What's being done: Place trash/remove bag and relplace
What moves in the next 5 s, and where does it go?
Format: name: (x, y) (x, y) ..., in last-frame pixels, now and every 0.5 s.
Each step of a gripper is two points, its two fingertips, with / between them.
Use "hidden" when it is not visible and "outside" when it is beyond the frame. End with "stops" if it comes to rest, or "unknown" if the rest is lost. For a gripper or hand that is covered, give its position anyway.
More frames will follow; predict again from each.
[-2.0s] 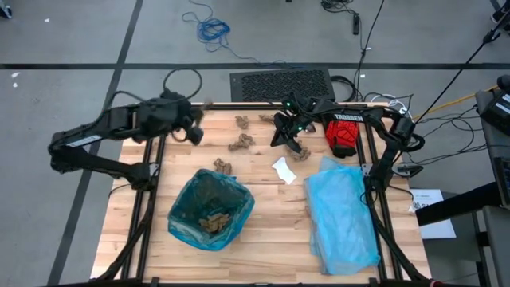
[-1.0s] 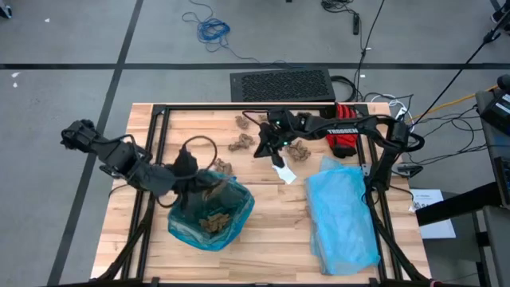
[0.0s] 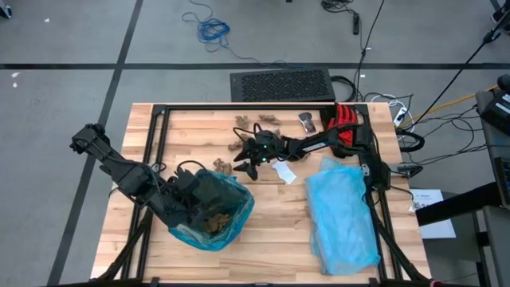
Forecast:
crumpled brown paper: (222, 167) (221, 168) (222, 170) (221, 169) (222, 169) (225, 164) (229, 153) (234, 147) (227, 178) (222, 200) (221, 209)
robot's left gripper: (204, 202)/(205, 203) (208, 194)/(210, 195) (209, 192)/(210, 194) (209, 191)/(211, 192) (210, 189)/(211, 191) (210, 189)/(212, 191) (222, 182)/(222, 184) (213, 161)/(213, 161) (208, 140)/(208, 140) (210, 130)/(210, 130) (216, 116)/(216, 116)
robot's right gripper: (233, 169)/(234, 161) (225, 171)/(226, 164) (224, 167)/(224, 167) (226, 163)/(226, 162) (228, 165)/(228, 165) (231, 157)/(231, 157) (236, 143)/(236, 143) (245, 138)/(245, 138) (241, 171)/(241, 171) (228, 188)/(226, 183) (260, 139)/(259, 135)

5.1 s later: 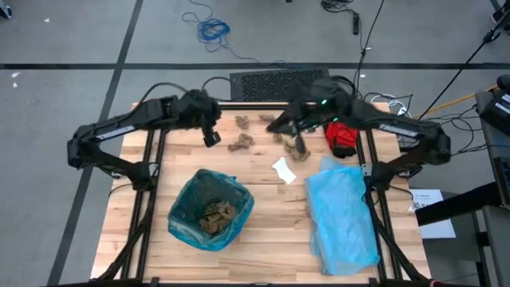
crumpled brown paper: (241, 143) (241, 143) (241, 143) (242, 143) (247, 132) (240, 134) (219, 168) (215, 189) (214, 199) stops
robot's left gripper: (221, 118)/(221, 118) (241, 134)/(241, 134) (244, 139)/(245, 144) (240, 140)/(241, 146) (252, 130)/(252, 130) (235, 130)/(235, 130) (217, 181)/(218, 181) (220, 184)/(221, 187) (221, 180)/(222, 188) (226, 166)/(228, 174) (234, 116)/(236, 122)
robot's right gripper: (269, 128)/(269, 127) (284, 133)/(284, 133) (284, 133)/(284, 133) (284, 133)/(284, 133) (283, 132)/(283, 132) (284, 132)/(284, 132) (284, 133)/(284, 133) (285, 135)/(285, 135) (284, 144)/(284, 144) (284, 146)/(284, 146) (283, 149)/(283, 149)

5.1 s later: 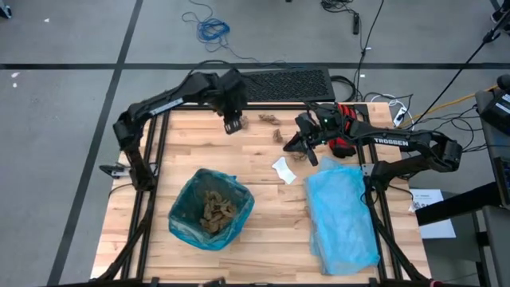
bin lined with blue bag: (210, 210) (210, 210) (210, 210) (210, 210) (210, 210) (210, 210) (210, 210) (210, 210) (212, 202) (215, 190) (219, 176)
crumpled brown paper: (217, 214) (217, 214) (217, 214) (217, 214) (217, 214) (217, 214) (217, 214) (217, 214) (218, 209) (221, 198) (223, 186)
crumpled brown paper: (221, 211) (221, 211) (221, 211) (221, 211) (221, 211) (221, 211) (221, 211) (221, 211) (222, 206) (225, 195) (227, 184)
crumpled brown paper: (213, 203) (213, 203) (213, 203) (213, 203) (213, 203) (213, 203) (213, 203) (213, 203) (214, 198) (216, 188) (219, 178)
crumpled brown paper: (242, 122) (242, 122) (242, 122) (242, 118) (232, 120) (205, 161) (214, 179) (222, 203) (224, 204) (225, 194) (225, 183)
robot's left gripper: (235, 115)/(237, 121) (241, 121)/(242, 126) (241, 122)/(242, 126) (241, 118)/(241, 118) (229, 121)/(229, 121) (199, 174)/(199, 174) (205, 192)/(205, 192) (216, 198)/(217, 205) (222, 190)/(223, 196) (226, 172)/(226, 172) (220, 148)/(220, 148)
robot's right gripper: (283, 149)/(283, 149) (283, 148)/(282, 145) (283, 148)/(282, 144) (283, 148)/(282, 144) (283, 148)/(282, 144) (283, 148)/(282, 144) (283, 148)/(282, 145) (283, 148)/(282, 145) (283, 148)/(282, 144) (283, 148)/(282, 144) (283, 140)/(283, 136)

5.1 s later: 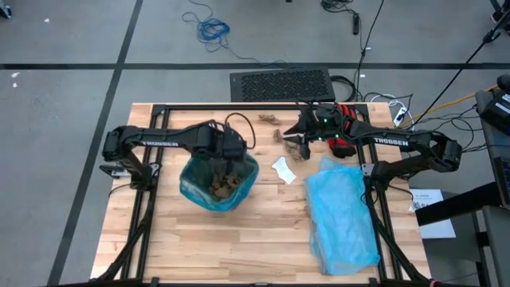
bin lined with blue bag: (219, 174) (220, 168) (221, 162) stops
crumpled brown paper: (224, 184) (225, 178) (225, 173) stops
crumpled brown paper: (228, 182) (228, 176) (229, 170) stops
crumpled brown paper: (219, 175) (221, 170) (222, 164) stops
crumpled brown paper: (226, 181) (226, 175) (227, 169) stops
crumpled brown paper: (277, 136) (277, 136) (277, 136) (278, 136) (277, 133) (276, 128) (254, 132) (233, 154) (229, 164) (228, 169) (228, 169)
robot's left gripper: (220, 145)/(220, 145) (225, 136)/(225, 136) (234, 141)/(234, 141) (239, 136)/(239, 136) (230, 140)/(230, 140) (223, 142)/(223, 142) (221, 140)/(221, 140) (216, 137)/(216, 137) stops
robot's right gripper: (283, 137)/(284, 133) (284, 134)/(285, 130) (279, 137)/(282, 131) (274, 138)/(280, 131) (274, 135)/(274, 134) (275, 123)/(275, 123) (252, 131)/(252, 131) (232, 153)/(232, 145) (267, 158)/(265, 148) (299, 164)/(301, 153) (298, 157)/(301, 148)

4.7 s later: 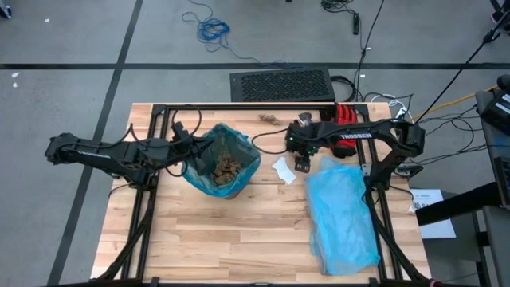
crumpled brown paper: (297, 151) (297, 151) (290, 138) (258, 140) (240, 149) (232, 163) (229, 167) stops
crumpled brown paper: (269, 120) (269, 120) (269, 120) (269, 120) hidden hidden (269, 120) (269, 120) (269, 119) (268, 114) (252, 114)
robot's left gripper: (215, 138)/(215, 138) (215, 138)/(215, 138) (215, 138)/(215, 138) (214, 135)/(214, 135) (213, 132)/(213, 132) (213, 132)/(213, 132) (210, 130)/(210, 130) stops
robot's right gripper: (298, 160)/(300, 149) (300, 152)/(301, 150) (292, 143)/(292, 143) (264, 135)/(264, 135) (238, 156)/(237, 154) (242, 147)/(241, 134) (274, 122)/(274, 120) (274, 125)/(277, 117) (273, 122)/(277, 117) (277, 114)/(277, 114) (254, 123)/(254, 123)

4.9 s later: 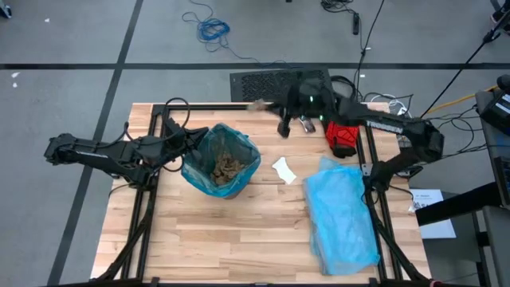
crumpled brown paper: (258, 106) (226, 146) (226, 159) (226, 164) stops
white paper scrap: (284, 171) (284, 171) (284, 171) (284, 171) (284, 171) (284, 174) (278, 157) (270, 135) (257, 136) (239, 154) (229, 164)
robot's right gripper: (262, 112)/(262, 112) (234, 149)/(234, 145) (248, 153)/(248, 138) (283, 152)/(285, 144) (283, 161)/(285, 154) (281, 168)/(282, 163) (283, 169)/(283, 169) (278, 126)/(278, 126) (247, 125)/(247, 125) (230, 147)/(230, 144) (263, 132)/(264, 122)

